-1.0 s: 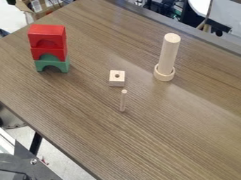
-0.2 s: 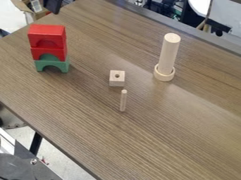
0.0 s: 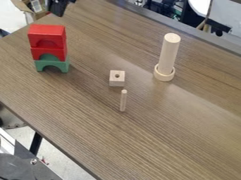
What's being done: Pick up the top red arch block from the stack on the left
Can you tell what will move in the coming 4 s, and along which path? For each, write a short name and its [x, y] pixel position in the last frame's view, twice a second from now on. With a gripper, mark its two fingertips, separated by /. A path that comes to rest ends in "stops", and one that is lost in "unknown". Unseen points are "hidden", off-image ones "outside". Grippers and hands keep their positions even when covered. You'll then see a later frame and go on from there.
red arch block: [47, 36] [47, 36] [47, 36] [47, 36] [43, 38] [40, 36] [43, 12] [72, 3] [102, 35]
gripper: [56, 14]/[72, 1] [49, 17]/[63, 4] [37, 25]/[50, 12] [37, 33]/[49, 20] [32, 38]/[42, 26] [28, 37]/[37, 26] [31, 15]/[40, 3] [62, 3]/[71, 1] [91, 33]/[101, 25]

